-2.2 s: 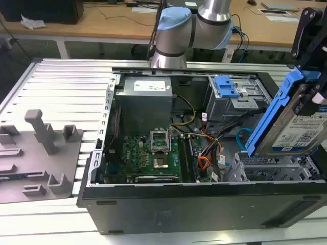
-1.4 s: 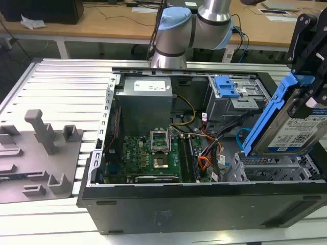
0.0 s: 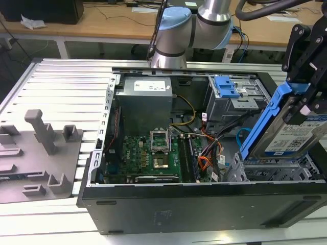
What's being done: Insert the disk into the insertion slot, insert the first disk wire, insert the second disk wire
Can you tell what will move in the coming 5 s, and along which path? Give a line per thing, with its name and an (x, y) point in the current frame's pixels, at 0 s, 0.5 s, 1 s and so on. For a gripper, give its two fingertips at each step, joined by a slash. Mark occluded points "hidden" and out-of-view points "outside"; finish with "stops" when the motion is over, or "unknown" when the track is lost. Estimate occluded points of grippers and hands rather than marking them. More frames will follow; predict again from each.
hard drive in blue caddy: (293, 125) (292, 127) (291, 128) (291, 129) (291, 131) (288, 135) (285, 141) (284, 142) (284, 142) (283, 144) (277, 153)
gripper: (281, 108)/(290, 122) (280, 110)/(288, 124) (278, 112)/(286, 126) (278, 113)/(286, 126) (277, 115)/(285, 128) (273, 121)/(280, 134) (270, 125)/(277, 138) (270, 126)/(276, 139) stops

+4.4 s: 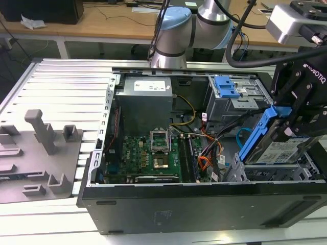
hard drive in blue caddy: (284, 142) (278, 151) (272, 160) (266, 168) (260, 177) (258, 180) stops
gripper: (269, 126)/(276, 140) (269, 125)/(277, 141) (271, 130)/(274, 137) (272, 133)/(273, 133) (272, 133)/(272, 133) (270, 136)/(270, 137) (267, 140)/(267, 141) (266, 142)/(266, 142) (265, 144)/(265, 144) (264, 147)/(264, 148) (265, 148)/(265, 148)

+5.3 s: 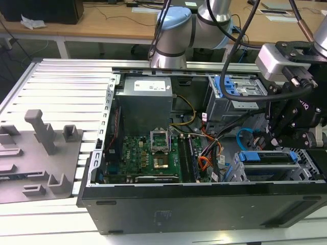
gripper: (265, 148)/(265, 148) (266, 148)/(267, 148) (278, 148)/(278, 148) (284, 145)/(284, 146) (285, 144)/(285, 145) (282, 138)/(289, 151) (281, 135)/(289, 150) (278, 130)/(286, 145) (275, 126)/(283, 140) (274, 124)/(281, 138) (272, 125)/(280, 139)

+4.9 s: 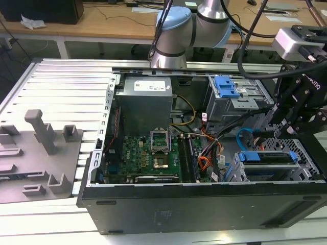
disk power wire with black connector: (263, 137) (263, 137) (263, 137) (263, 137) (263, 137) (263, 137) (262, 138) (262, 139) (262, 141) (264, 143) (265, 146)
gripper: (273, 124)/(280, 138) (271, 127)/(278, 140) (269, 130)/(276, 143) (266, 126)/(272, 139) (262, 129)/(269, 142) (262, 131)/(268, 143) (264, 135)/(266, 139) (264, 136)/(266, 139) (266, 139)/(268, 143) (268, 142)/(269, 146) (269, 146)/(271, 150)

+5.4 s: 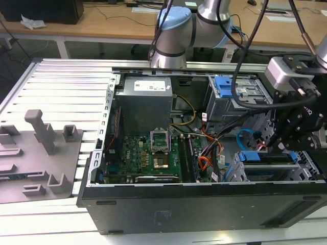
gripper: (271, 148)/(273, 152) (272, 151)/(274, 155) (273, 152)/(275, 156) (274, 152)/(276, 156) (275, 153)/(277, 157) (275, 153)/(277, 157) (275, 153)/(277, 157) (275, 154)/(277, 158) (275, 153)/(277, 157) (275, 151)/(277, 155) (275, 150)/(277, 154)

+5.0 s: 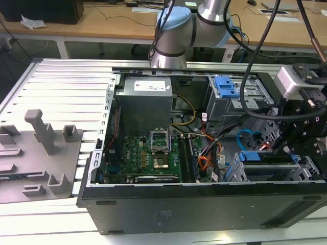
gripper: (275, 150)/(277, 154) (275, 151)/(277, 155) (277, 152)/(279, 155) (277, 152)/(278, 156) (276, 150)/(279, 158) (278, 147)/(282, 154) (283, 142)/(286, 149) (286, 138)/(290, 145) (288, 141)/(288, 141) stops

